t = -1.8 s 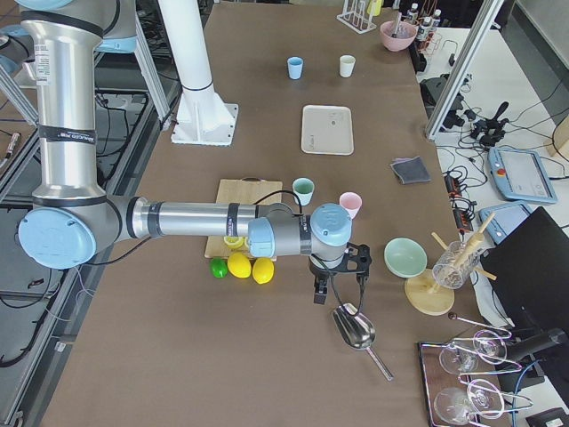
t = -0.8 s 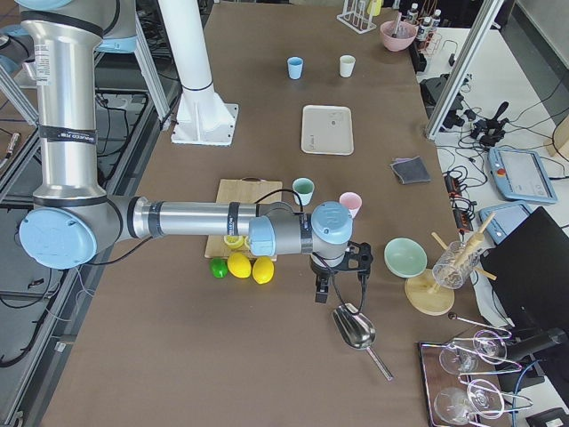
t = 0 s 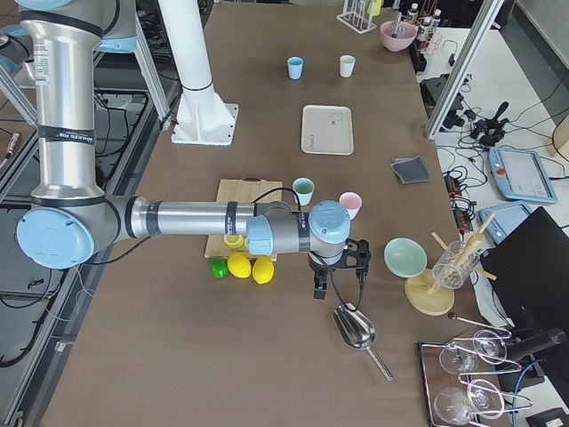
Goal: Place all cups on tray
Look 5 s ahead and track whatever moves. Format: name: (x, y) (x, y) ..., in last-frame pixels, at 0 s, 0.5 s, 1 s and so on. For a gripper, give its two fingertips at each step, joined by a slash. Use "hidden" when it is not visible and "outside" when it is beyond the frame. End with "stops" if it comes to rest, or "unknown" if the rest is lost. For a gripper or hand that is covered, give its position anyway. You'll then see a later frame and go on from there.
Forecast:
green cup: (303, 191) (303, 191) (303, 191) (303, 191) (303, 191) (303, 191) (303, 191) (303, 191) (304, 189) (312, 170) (318, 153)
robot's left gripper: outside outside outside (334, 11)/(334, 17) (324, 28)/(324, 34) (310, 39)/(309, 44) (308, 40)/(307, 46) (308, 40)/(307, 46) (307, 41)/(306, 47) (301, 46)/(300, 52) (294, 53)/(292, 59)
robot's right gripper: (322, 261)/(319, 291) (334, 245)/(332, 275) (333, 215)/(332, 243) (331, 191)/(330, 217) (327, 182)/(325, 205) (319, 181)/(317, 203) (307, 182)/(305, 201) (303, 187)/(301, 206) (304, 188)/(304, 195) (315, 170)/(315, 171) (323, 156)/(323, 156)

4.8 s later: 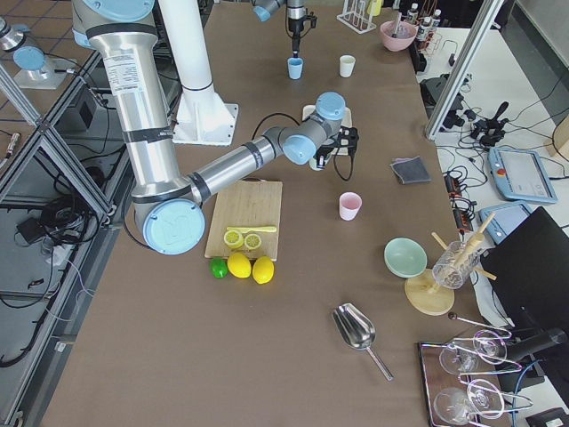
green cup: (317, 157) (320, 145) (321, 137) stops
blue cup: (295, 68) (294, 68) (295, 70) (302, 76) (309, 81) (312, 90) (314, 100) (316, 106) stops
robot's left gripper: (296, 50)/(294, 56) (291, 60)/(290, 64) (295, 59)/(295, 60) (309, 66)/(309, 66) (310, 75)/(310, 75) (304, 86)/(304, 87) (310, 96)/(310, 96) (314, 99)/(314, 100) (314, 100)/(314, 100) (311, 87)/(313, 95) (321, 68)/(321, 78)
robot's right gripper: (320, 161)/(320, 161) (325, 148)/(325, 149) (322, 138)/(322, 139) (319, 134)/(319, 134) (322, 135)/(322, 136) (325, 123)/(324, 135) (342, 125)/(339, 144) (361, 160)/(359, 180) (365, 183)/(364, 204) (351, 199)/(349, 220) (348, 203)/(346, 223)

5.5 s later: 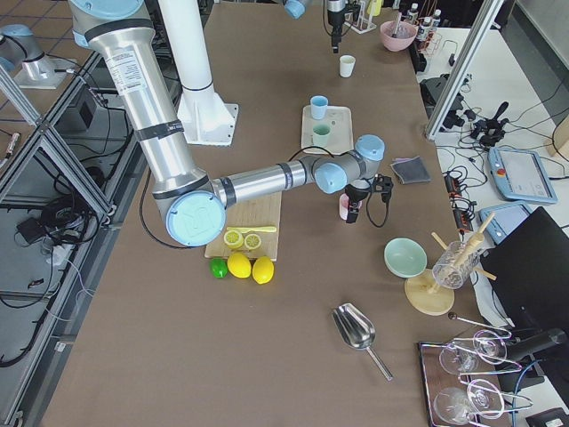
pink cup: (350, 206) (351, 201) (355, 178) (357, 155) (357, 140) (357, 138) (357, 136) (354, 134) (346, 134) stops
robot's left gripper: (338, 41)/(335, 51) (343, 22)/(338, 32) (345, 17)/(341, 28) (350, 27)/(347, 37) (348, 41)/(346, 51) (349, 50)/(346, 58) (346, 60)/(346, 62) (355, 62)/(355, 62) (356, 69)/(356, 70) (350, 77)/(350, 77) (340, 90)/(340, 91)
robot's right gripper: (350, 203)/(349, 222) (346, 207)/(346, 214) (353, 188)/(353, 188) (358, 159)/(358, 159) (353, 142)/(353, 142) (352, 135)/(352, 136) (355, 137)/(355, 138) (352, 139)/(352, 140) (342, 138)/(342, 139) (340, 138)/(340, 139) (350, 125)/(349, 139)

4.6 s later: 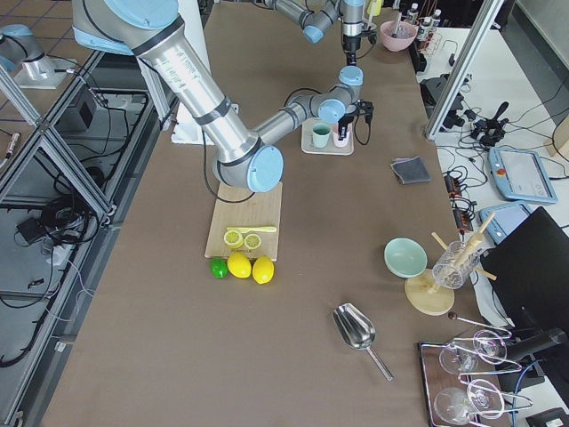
robot's left gripper: (349, 78)/(349, 78) (338, 92)/(338, 92) (334, 100)/(334, 101) (345, 86)/(345, 94) (364, 48)/(361, 58) (367, 12)/(365, 22) outside/(352, 1) outside outside stops
robot's right gripper: (340, 137)/(340, 139) (353, 123)/(351, 139) (361, 130)/(360, 148) (370, 137)/(370, 156) (379, 163)/(380, 183) (372, 215)/(377, 238) (356, 253)/(361, 282) (345, 265)/(348, 296) (338, 264)/(340, 294) stops

